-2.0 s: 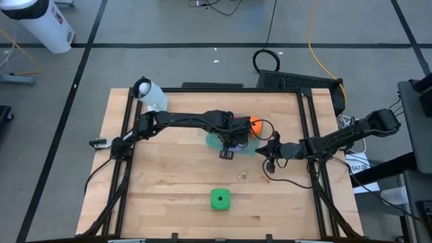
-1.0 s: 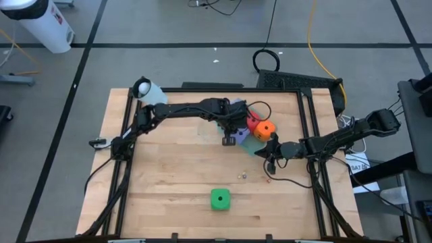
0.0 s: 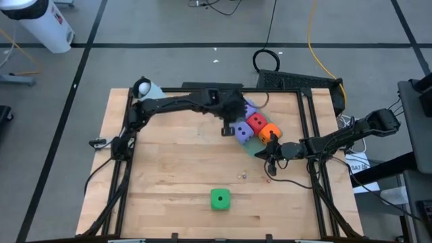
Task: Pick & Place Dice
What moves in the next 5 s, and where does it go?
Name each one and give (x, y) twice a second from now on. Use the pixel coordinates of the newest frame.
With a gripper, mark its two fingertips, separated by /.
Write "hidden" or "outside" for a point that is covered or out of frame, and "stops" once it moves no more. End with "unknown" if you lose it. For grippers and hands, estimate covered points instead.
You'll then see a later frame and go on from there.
teal plastic tray: (249, 133) (246, 135) (248, 139) (248, 142) (247, 142) (247, 141) (248, 140) (249, 139) (252, 140) (257, 140) (258, 140)
large purple die: (246, 110) (240, 116) (240, 121) (235, 127) (229, 131) (229, 130) (230, 130) (230, 130) (234, 131) (239, 132) (240, 132)
large purple die: (243, 133) (239, 140) (240, 144) (243, 149) (245, 150) (246, 149) (246, 148) (245, 147) (250, 148) (254, 148) (255, 148)
large red die: (257, 124) (251, 128) (252, 132) (249, 135) (247, 134) (247, 133) (247, 131) (247, 131) (251, 132) (256, 133) (256, 133)
robot's left gripper: (238, 119)/(238, 119) (222, 113)/(222, 113) (222, 132)/(222, 132) (221, 146)/(221, 146) (219, 151)/(219, 151) (220, 149)/(220, 149) stops
robot's right gripper: (254, 155)/(254, 155) (257, 162)/(257, 162) (258, 164)/(258, 164) (260, 164)/(260, 164) (259, 156)/(259, 156) (254, 149)/(254, 149) (244, 148)/(244, 148) (245, 148)/(245, 148) (245, 146)/(245, 146) stops

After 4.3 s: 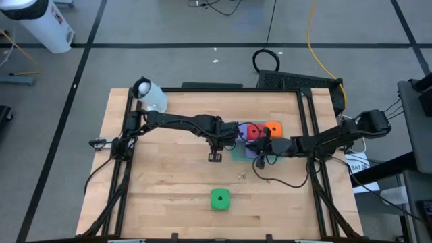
teal plastic tray: (257, 140) (258, 140) (259, 140) (260, 140) (259, 140) (256, 140) (256, 140) (256, 140) (247, 140) (239, 140) (238, 139)
large purple die: (239, 132) (240, 132) (240, 132) (241, 132) (241, 132) (238, 131) (238, 131) (238, 131) (230, 128) (223, 126) (222, 126)
large purple die: (254, 148) (255, 148) (256, 148) (257, 148) (257, 148) (254, 149) (254, 149) (254, 149) (244, 148) (236, 146) (235, 146)
large red die: (255, 133) (256, 133) (257, 133) (258, 133) (257, 133) (255, 132) (255, 132) (255, 132) (247, 131) (240, 130) (239, 130)
large orange die: (273, 131) (273, 131) (274, 131) (275, 131) (275, 131) (272, 132) (272, 132) (272, 132) (264, 132) (258, 132) (257, 132)
robot's left gripper: (222, 147)/(222, 147) (222, 147)/(222, 147) (222, 147)/(222, 147) (222, 147)/(222, 147) (222, 147)/(222, 147) (223, 147)/(223, 147) (215, 150)/(215, 150) (208, 169)/(208, 169) (208, 165)/(208, 165) (208, 156)/(208, 156) (201, 143)/(201, 144)
robot's right gripper: (248, 146)/(248, 146) (244, 146)/(244, 146) (258, 146)/(258, 146) (263, 148)/(263, 148) (265, 149)/(265, 149) (261, 140)/(261, 140) (287, 134)/(287, 134) (284, 143)/(284, 143) (269, 144)/(269, 144) (265, 143)/(265, 143) (263, 144)/(263, 144)

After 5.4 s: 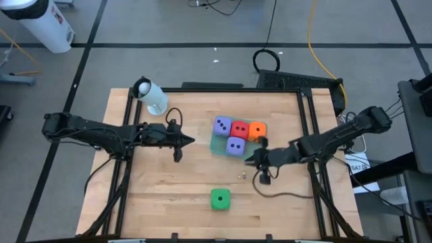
large green die: (220, 199) (220, 199) (220, 199) (219, 197) (217, 194) (217, 194) (219, 194) (225, 180) (241, 160) (253, 145) (254, 148)
robot's right gripper: (247, 162)/(247, 161) (228, 203)/(224, 184) (219, 205)/(218, 184) (220, 206)/(219, 186) (218, 204)/(218, 184) (221, 204)/(221, 185) (221, 200)/(221, 184) (227, 190)/(227, 173) (251, 154)/(255, 137) (253, 152)/(256, 138) (254, 158)/(256, 142)

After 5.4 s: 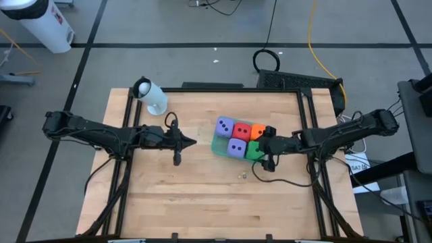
robot's left gripper: (197, 142)/(197, 142) (197, 142)/(197, 143) (196, 139)/(197, 140) (197, 128)/(197, 128) (201, 142)/(201, 142) (214, 147)/(214, 147) (215, 150)/(215, 150) (201, 142)/(201, 142) (198, 143)/(198, 143) stops
robot's right gripper: (253, 159)/(254, 141) (254, 149)/(256, 137) (263, 175)/(263, 174) (272, 189)/(272, 179) (275, 185)/(276, 176) (279, 185)/(280, 176) (274, 189)/(273, 180) (270, 187)/(270, 180) (269, 184)/(269, 177) (269, 184)/(269, 179) (266, 183)/(266, 180)

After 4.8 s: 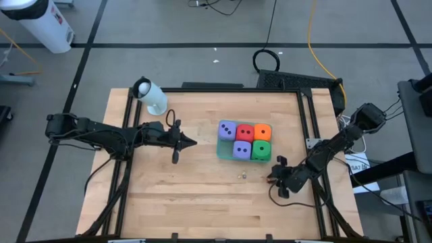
tiny pink die: (269, 181) (267, 180) (263, 188) (247, 171) (231, 153) (222, 143) stops
robot's right gripper: (268, 183)/(268, 179) (267, 184)/(267, 180) (261, 190)/(261, 187) (237, 159)/(237, 156) (227, 143)/(228, 139) (228, 152)/(229, 140) (244, 178)/(243, 167) (243, 182)/(241, 171) (242, 182)/(241, 172) (251, 176)/(253, 167) (248, 174)/(251, 168)

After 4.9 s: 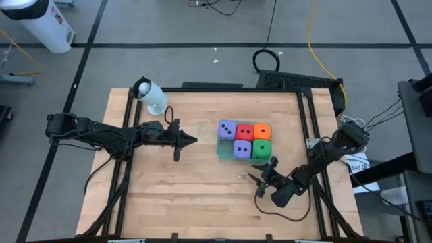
robot's left gripper: (198, 140)/(198, 141) (198, 135)/(198, 136) (197, 134)/(198, 134) stops
robot's right gripper: (248, 174)/(252, 167) (245, 185)/(246, 180) (244, 187)/(245, 183) (246, 176)/(247, 175) (241, 180)/(241, 180) (246, 177)/(246, 176) (243, 182)/(248, 174) (244, 178)/(247, 173) (245, 177)/(246, 175) (243, 178)/(245, 175) (244, 181)/(244, 179)

